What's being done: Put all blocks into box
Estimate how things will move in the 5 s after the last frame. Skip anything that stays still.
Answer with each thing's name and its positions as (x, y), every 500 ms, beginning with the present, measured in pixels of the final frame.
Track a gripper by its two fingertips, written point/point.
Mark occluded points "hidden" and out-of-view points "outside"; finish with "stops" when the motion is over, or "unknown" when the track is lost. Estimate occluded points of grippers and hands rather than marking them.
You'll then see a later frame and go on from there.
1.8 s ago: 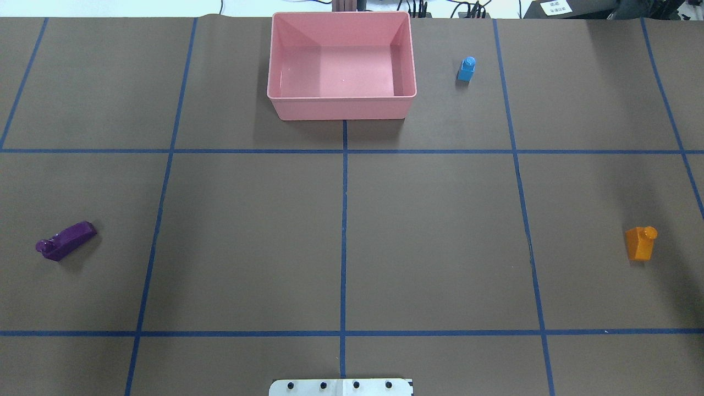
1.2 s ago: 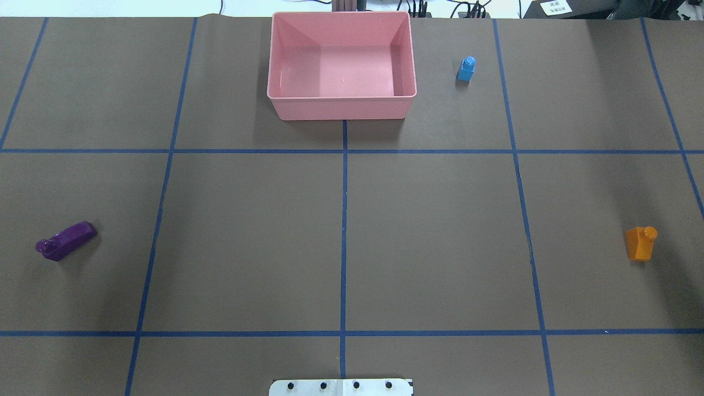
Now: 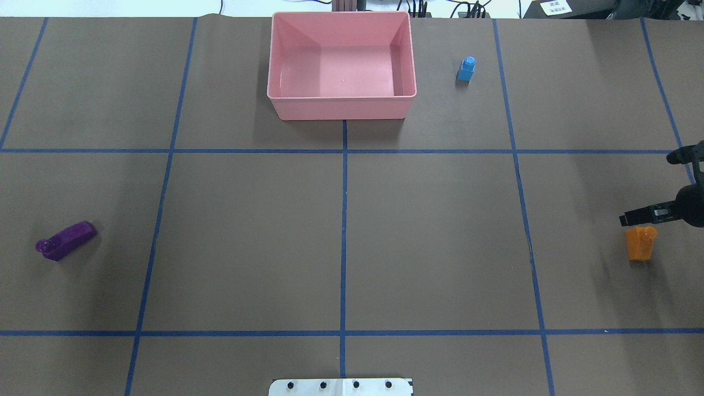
orange block: (640, 243) (640, 243) (638, 241) (613, 220) (545, 149) (452, 71) (391, 36) hidden (359, 82) stops
robot's left gripper: outside outside outside outside outside outside outside outside outside (20, 155)/(51, 176) (33, 207)/(60, 233)
robot's right gripper: (620, 220)/(657, 215) (632, 233)/(669, 229) (621, 234)/(648, 233) (611, 223)/(625, 222) (541, 141)/(555, 141) (436, 54)/(451, 57) (381, 29)/(396, 31) (367, 51)/(382, 52) (352, 48)/(388, 50) (369, 39)/(412, 40) (421, 47)/(466, 48)

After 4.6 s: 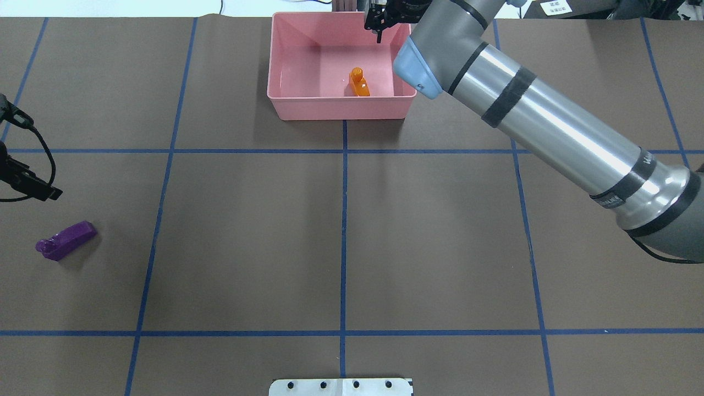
purple block: (66, 241) (66, 241) (66, 241) (67, 239) (88, 216) (139, 151) (194, 107) (247, 92) (299, 78) (312, 80) (312, 80)
robot's left gripper: (27, 171)/(57, 194) (34, 217)/(61, 243) (44, 233)/(67, 259) (59, 241)/(68, 251) (76, 226)/(89, 233) (134, 158)/(149, 157) (206, 77)/(222, 73) (268, 33)/(283, 28) (297, 55)/(312, 51) (298, 66)/(337, 58) (264, 52)/(304, 45)
robot's right gripper: (381, 41)/(425, 42) (435, 51)/(481, 52) (454, 57)/(501, 57) (456, 60)/(503, 59) (463, 68)/(509, 65) (475, 74)/(520, 69) (486, 69)/(528, 64) (502, 65)/(541, 60) (529, 75)/(567, 72) (502, 58)/(540, 54) (462, 54)/(498, 53)

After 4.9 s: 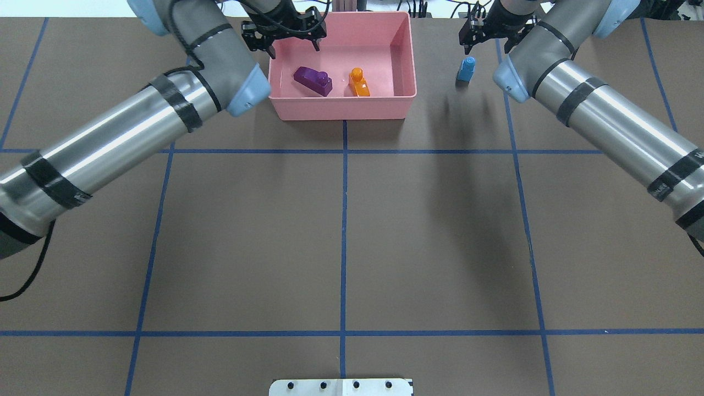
small blue block: (466, 69) (466, 69) (465, 67) (453, 65) (413, 61) (374, 58) hidden (375, 81) stops
robot's left gripper: (276, 55)/(316, 48) (223, 50)/(261, 44) (219, 50)/(258, 45) (217, 51)/(256, 45) (218, 53)/(256, 47) (218, 54)/(256, 48) (188, 78)/(226, 73) (121, 176)/(160, 180) (78, 297)/(117, 312) (36, 375)/outside outside
robot's right gripper: (468, 52)/(504, 51) (450, 64)/(482, 64) (452, 71)/(475, 71) (456, 56)/(469, 56) outside (362, 20)/(378, 24) (359, 20)/(399, 28) (373, 14)/(415, 21) (382, 20)/(423, 27) (388, 29)/(429, 35) (384, 38)/(425, 44)

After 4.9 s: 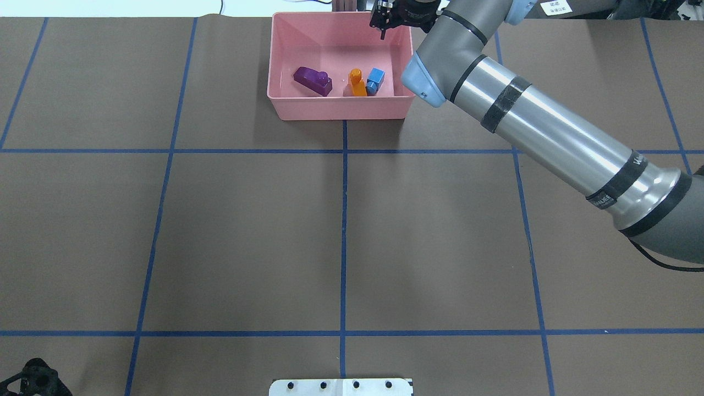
purple block: (312, 80) (312, 80) (312, 80) (312, 80) (312, 80) (312, 80) (312, 80) (312, 80) (312, 80) (316, 81) (328, 85)
long blue block: hidden hidden hidden hidden hidden (93, 376) (172, 292) (222, 187) (248, 94) (271, 33) (289, 60)
robot's left gripper: outside outside outside outside outside (78, 378)/(92, 389) (175, 286)/(191, 291) (224, 167)/(240, 168) (256, 47)/(271, 44) (256, 14)/(271, 11) (261, 22)/(294, 16)
robot's right gripper: (385, 37)/(426, 43) (382, 40)/(422, 45) (381, 41)/(422, 47) (381, 42)/(421, 48) (381, 40)/(421, 46) (381, 38)/(422, 44) (385, 39)/(425, 45) (392, 41)/(433, 45) (398, 40)/(439, 44) (408, 39)/(448, 42) (434, 30)/(476, 34)

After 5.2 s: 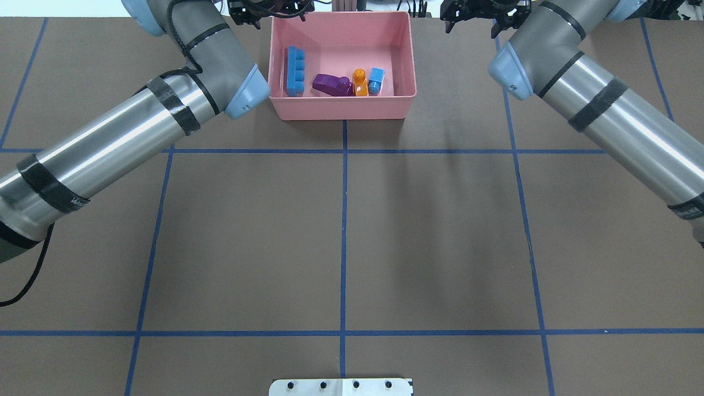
robot's left gripper: (261, 25)/(302, 18) (226, 51)/(266, 52) (110, 66)/(143, 76) (23, 83)/(50, 101) (2, 97)/(29, 115) outside/(25, 119) outside/(26, 118) (1, 98)/(27, 117) (2, 98)/(29, 115) outside outside
robot's right gripper: (449, 31)/(491, 35) (534, 69)/(580, 67) (660, 145)/outside outside outside outside outside outside outside outside outside

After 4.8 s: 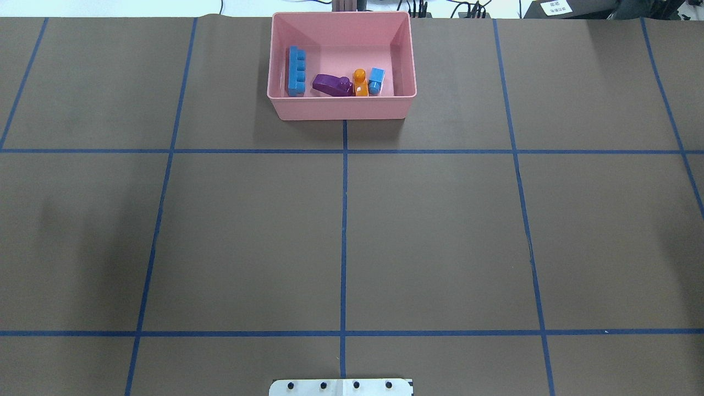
green block: hidden hidden (595, 98) (517, 78) (439, 58) (386, 49) (382, 54) stops
robot's right gripper: outside (703, 145)/outside (579, 90)/(595, 91) (465, 43)/(479, 45) (392, 34)/(407, 37) (378, 41)/(402, 44) (375, 37)/(413, 42) (418, 18)/(458, 19) (513, 35)/(557, 33) (582, 80)/(626, 74) (686, 118)/outside

